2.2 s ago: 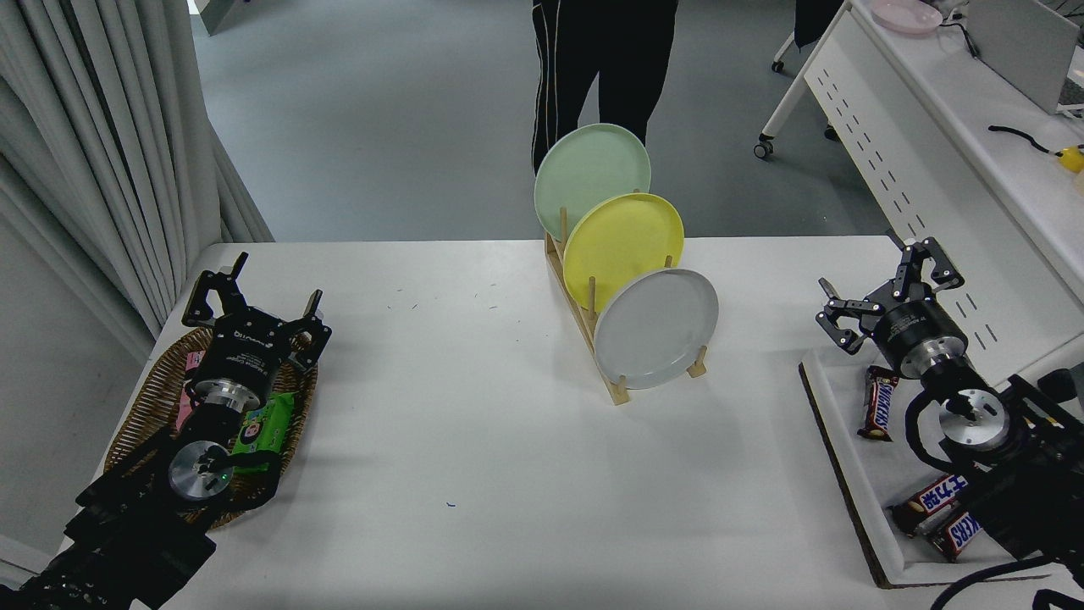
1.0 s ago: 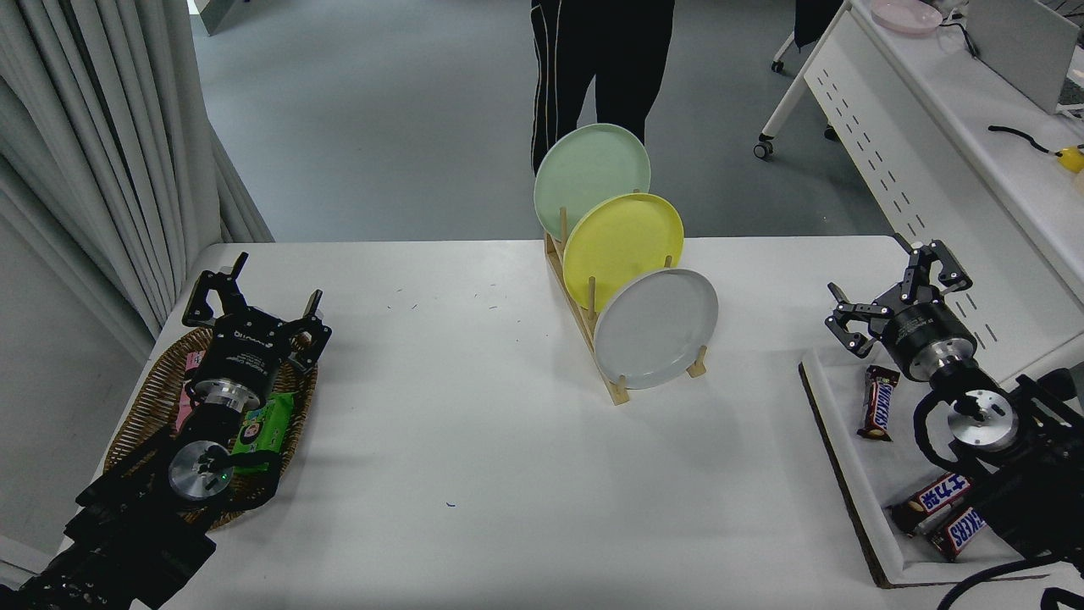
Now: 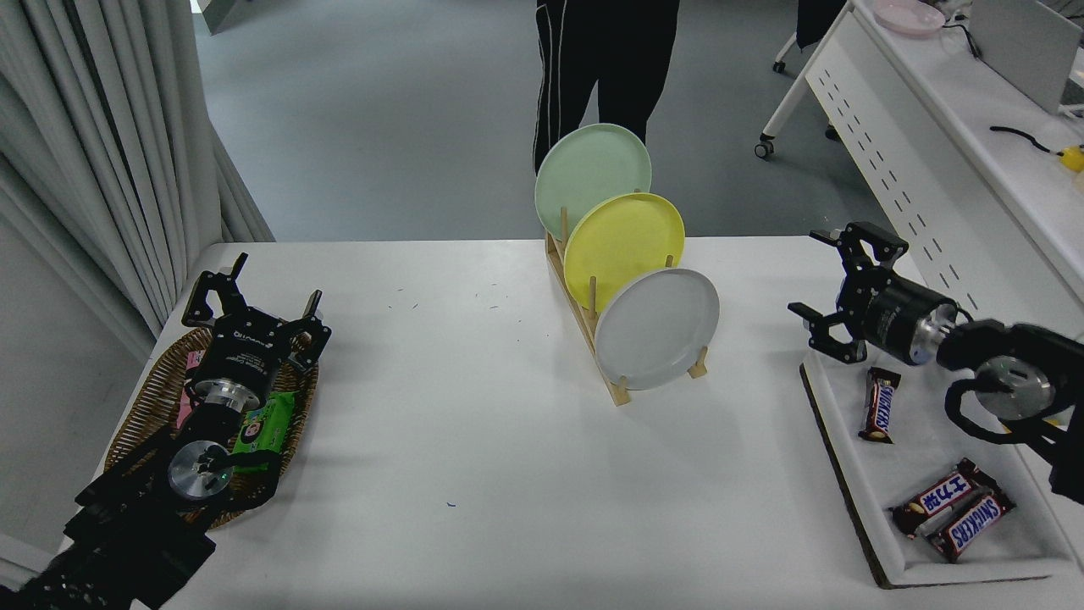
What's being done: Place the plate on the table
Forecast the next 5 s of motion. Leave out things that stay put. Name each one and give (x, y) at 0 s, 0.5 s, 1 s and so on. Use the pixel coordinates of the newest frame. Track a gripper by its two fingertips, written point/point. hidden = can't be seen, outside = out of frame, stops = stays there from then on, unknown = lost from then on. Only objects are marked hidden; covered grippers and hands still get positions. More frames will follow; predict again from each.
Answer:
robot's right gripper: (824, 230)/(800, 295) (807, 259)/(797, 330) (806, 287)/(793, 361) (780, 294)/(771, 367) (732, 258)/(734, 329) (704, 232)/(701, 304) (699, 213)/(693, 283) (681, 223)/(677, 288) (669, 233)/(668, 285) (663, 236)/(661, 274) (659, 247)/(658, 273)

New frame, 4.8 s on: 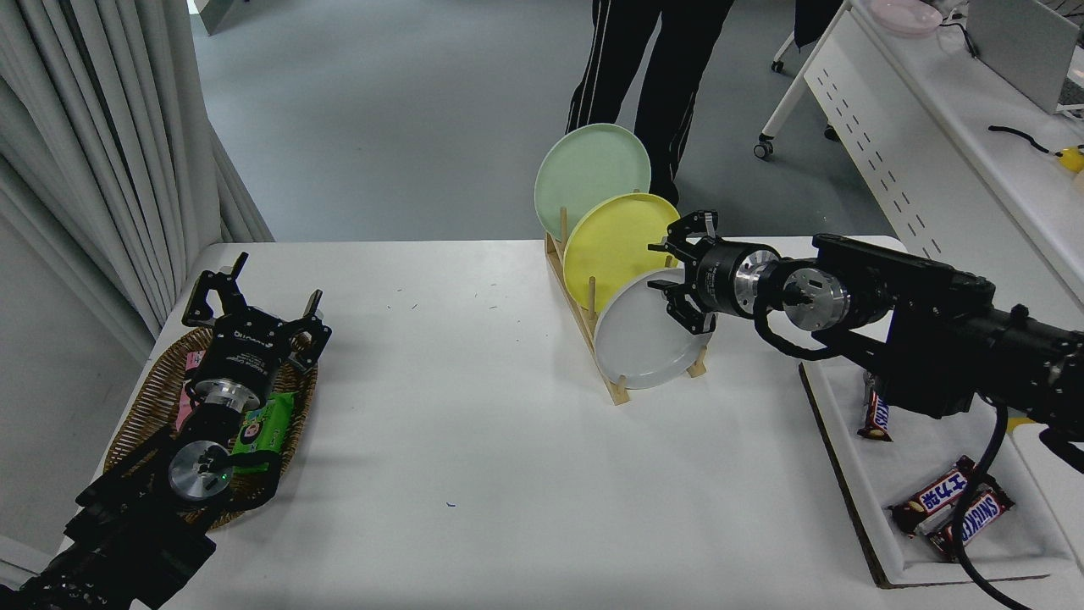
grey plate: (655, 327) (655, 327) (655, 327) (655, 327) (655, 328) (655, 329) (651, 327) (647, 293) (614, 249) (571, 283) (558, 385)
robot's right gripper: (660, 242)/(659, 272) (659, 247)/(658, 272) (663, 251)/(662, 271) (669, 254)/(668, 271) (672, 258)/(672, 268) (670, 263)/(670, 263) (667, 261)/(667, 261) (669, 220)/(669, 220) (647, 164)/(647, 164) (614, 197)/(614, 197) (618, 331)/(618, 331)

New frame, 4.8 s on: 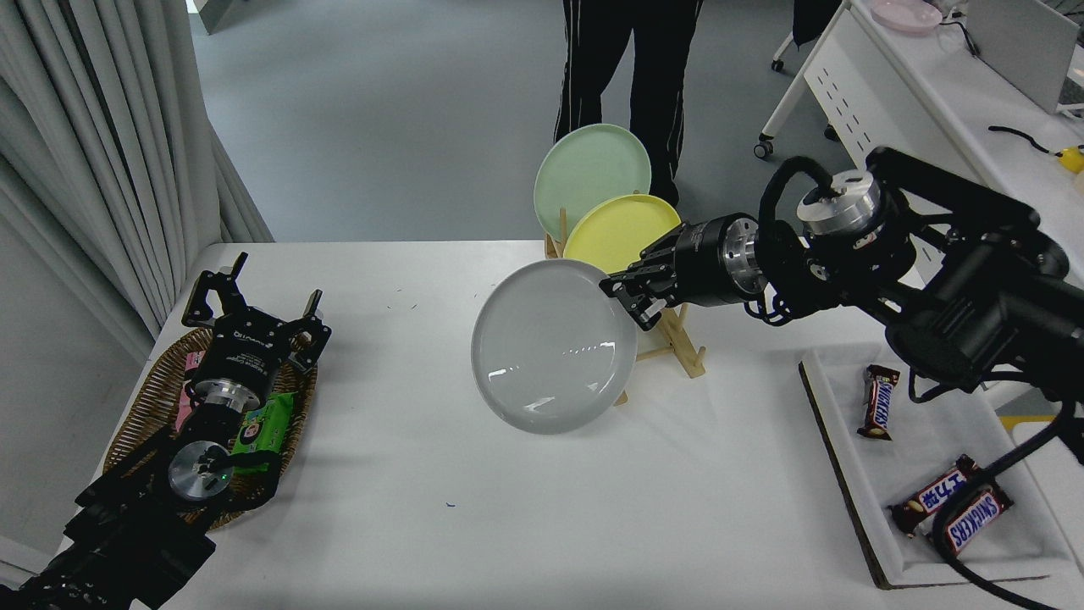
grey plate: (554, 346) (566, 451) (568, 515) (559, 517) (561, 516) (571, 518) stops
robot's right gripper: (613, 281)/(613, 281) (627, 406)/(627, 406) (634, 476)/(634, 476) (620, 478)/(620, 478) (624, 481)/(624, 481) (637, 487)/(637, 487) (643, 486)/(643, 486) (672, 467)/(628, 497) (652, 445)/(610, 478) (615, 348)/(577, 393) (674, 245)/(627, 292)

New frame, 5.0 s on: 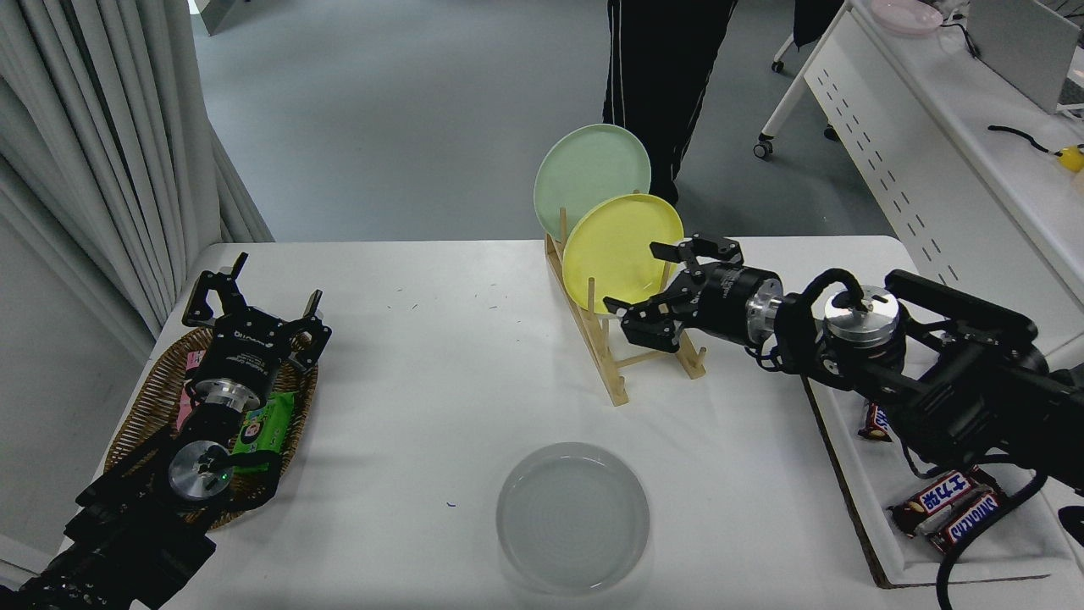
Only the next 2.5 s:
robot's right gripper: (671, 247)/(625, 294) (853, 185)/(784, 222) (912, 204)/(839, 243) (914, 246)/(846, 285) (917, 248)/(849, 287) (908, 243)/(843, 284)

